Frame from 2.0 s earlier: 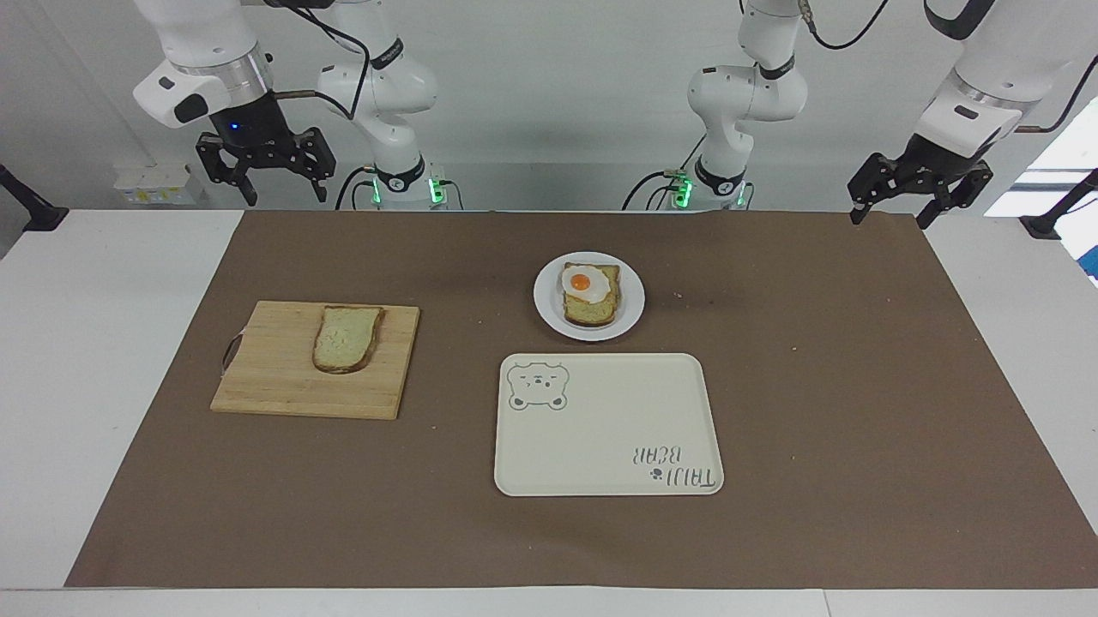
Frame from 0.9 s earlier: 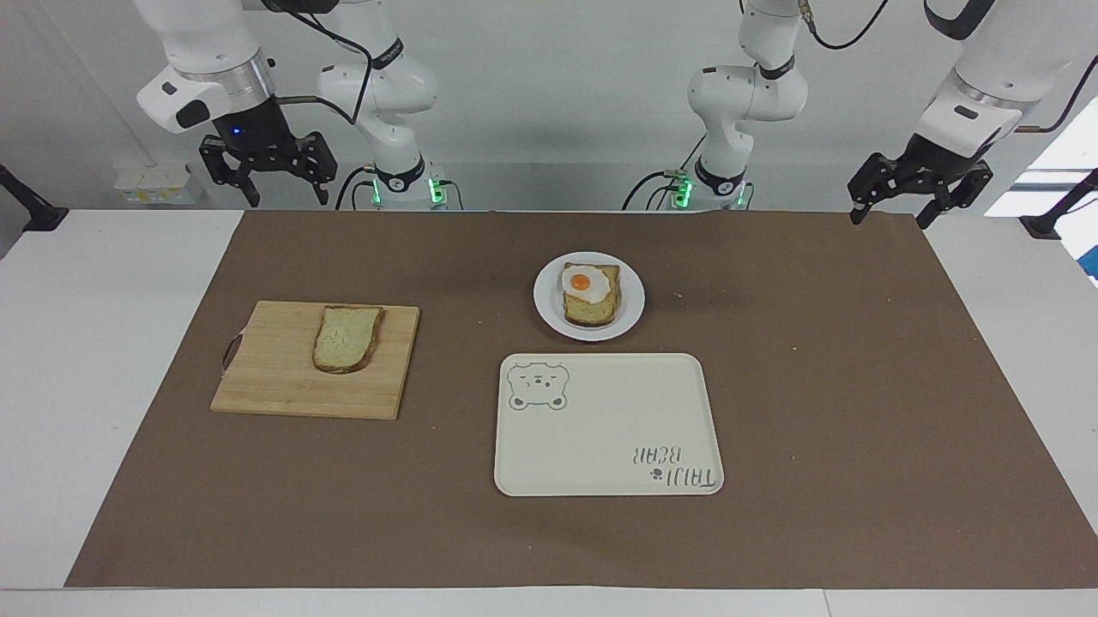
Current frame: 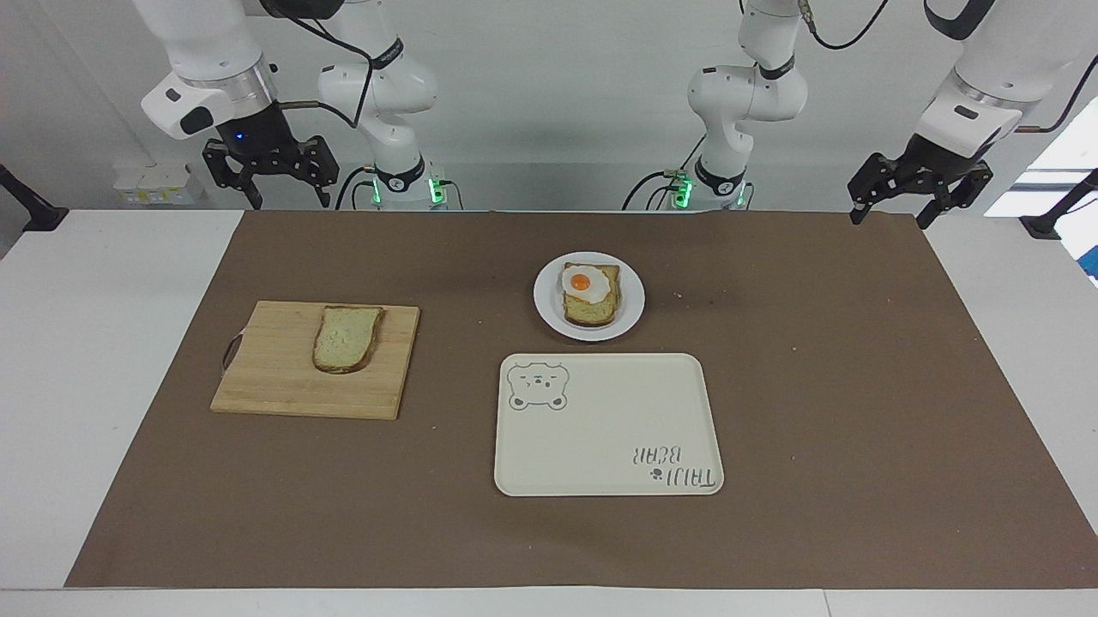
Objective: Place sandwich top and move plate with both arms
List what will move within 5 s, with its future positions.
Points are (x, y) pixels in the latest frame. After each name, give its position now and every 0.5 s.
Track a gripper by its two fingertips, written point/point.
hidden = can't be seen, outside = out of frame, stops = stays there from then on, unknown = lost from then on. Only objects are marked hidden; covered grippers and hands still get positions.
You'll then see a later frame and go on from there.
left gripper: (257, 209)/(328, 207) (259, 211)/(328, 209) (259, 212)/(328, 210) (262, 214)/(330, 212) (274, 241)/(337, 239) (288, 279)/(350, 277) (288, 313)/(347, 313) (295, 324)/(347, 324) (301, 328)/(350, 328) (305, 332)/(351, 332) (315, 335)/(345, 335)

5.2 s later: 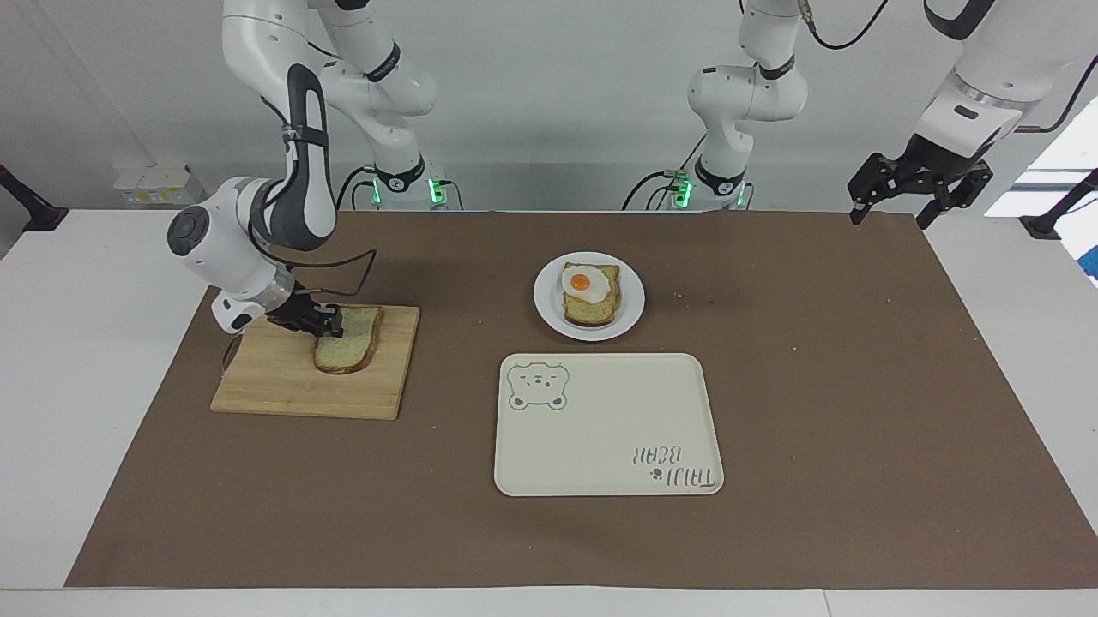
plain bread slice: (348, 339) (348, 339) (352, 334) (359, 322) (405, 304) (462, 283) (515, 272) (590, 269) (605, 273) (598, 274) (596, 279)
left gripper: (321, 336)/(341, 336) (329, 338)/(336, 336) (332, 332)/(339, 330) (336, 320)/(345, 317) (382, 303)/(391, 300) (438, 283)/(446, 280) (491, 271)/(499, 268) (566, 265)/(574, 261) (582, 267)/(591, 264) (578, 269)/(586, 266) (575, 274)/(584, 271)

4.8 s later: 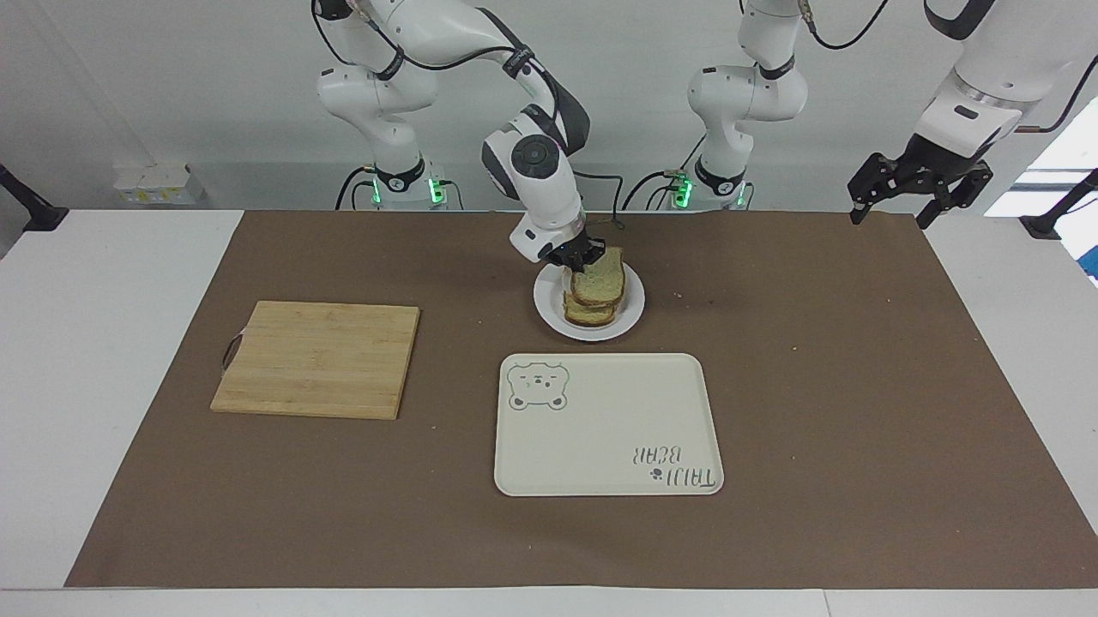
left gripper: (576, 273)/(585, 269) (571, 278)/(583, 274) (533, 279)/(576, 276) (498, 277)/(555, 276) (484, 272)/(542, 272) (417, 222)/(480, 231) (366, 211)/(429, 222) (249, 185)/(313, 191) (251, 175)/(316, 178) (254, 187)/(317, 191) (254, 195)/(317, 198)
right gripper: (854, 225)/(921, 228) (854, 225)/(921, 228) (854, 225)/(921, 228) (854, 225)/(921, 228) (854, 225)/(921, 228) (854, 224)/(921, 228) (830, 222)/(895, 229) (680, 233)/(727, 256) (640, 257)/(677, 276) (631, 268)/(657, 285) (631, 277)/(648, 291)

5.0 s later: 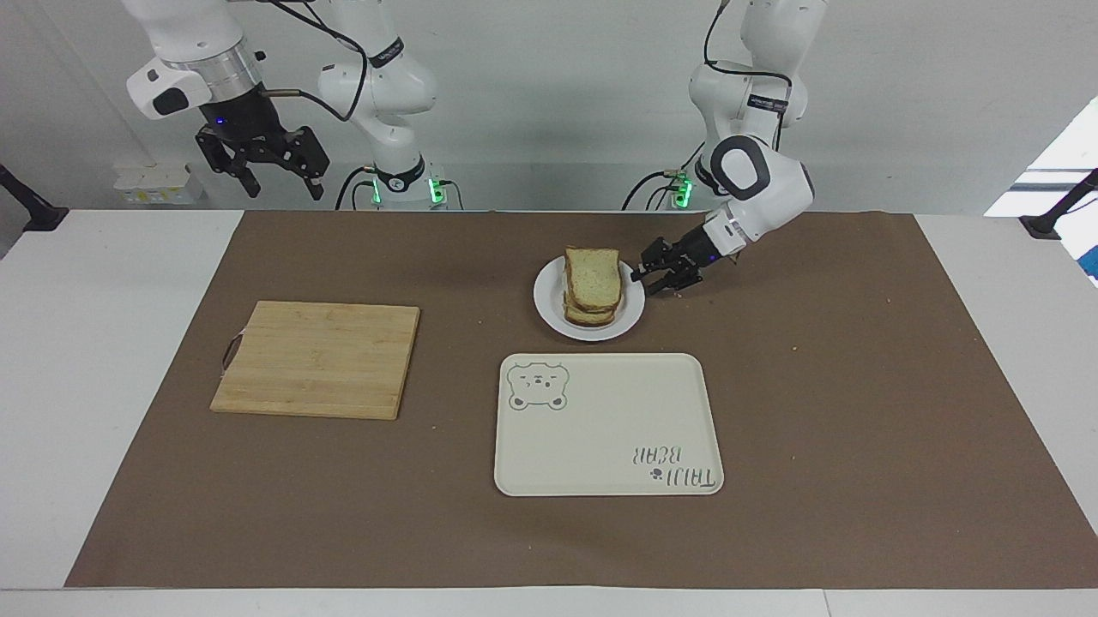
plain bread slice: (594, 281) (594, 281) (593, 281) (592, 279) (590, 276) (580, 278) (582, 286) (613, 310) (637, 353) (633, 393) (627, 403)
round white plate: (588, 297) (588, 297) (588, 297) (586, 296) (585, 295) (575, 296) (575, 306) (605, 333) (629, 378) (626, 419) (619, 429)
bread slice with fried egg: (590, 295) (590, 295) (590, 295) (590, 294) (587, 292) (577, 293) (577, 304) (606, 330) (630, 376) (627, 416) (619, 426)
left gripper: (254, 195)/(317, 199) (253, 197)/(317, 199) (245, 200)/(312, 200) (245, 203)/(312, 203) (245, 201)/(312, 201) (245, 201)/(312, 201) (245, 201)/(312, 201) (246, 203)/(314, 201) (248, 210)/(317, 207) (249, 222)/(319, 217) (246, 222)/(316, 217)
right gripper: (631, 278)/(647, 291) (631, 280)/(644, 291) (630, 281)/(637, 286) (626, 279)/(629, 283) (625, 278)/(628, 283) (616, 279)/(620, 283) (620, 292)/(624, 297) (655, 319)/(658, 324) (681, 361)/(684, 367) (676, 400)/(680, 407) (677, 405)/(689, 416)

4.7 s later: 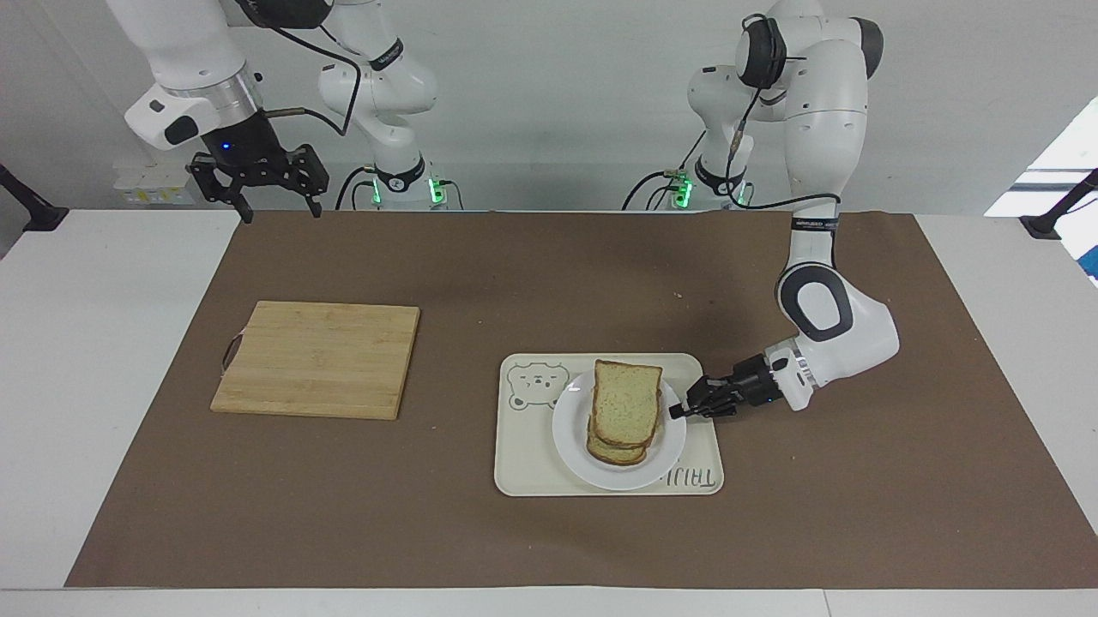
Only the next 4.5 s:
right gripper: (669, 410)/(673, 416) (682, 402)/(699, 416) (712, 392)/(744, 412) (815, 352)/(875, 372) (900, 253)/(970, 270) (911, 190)/(980, 199) (897, 175)/(963, 175) stops

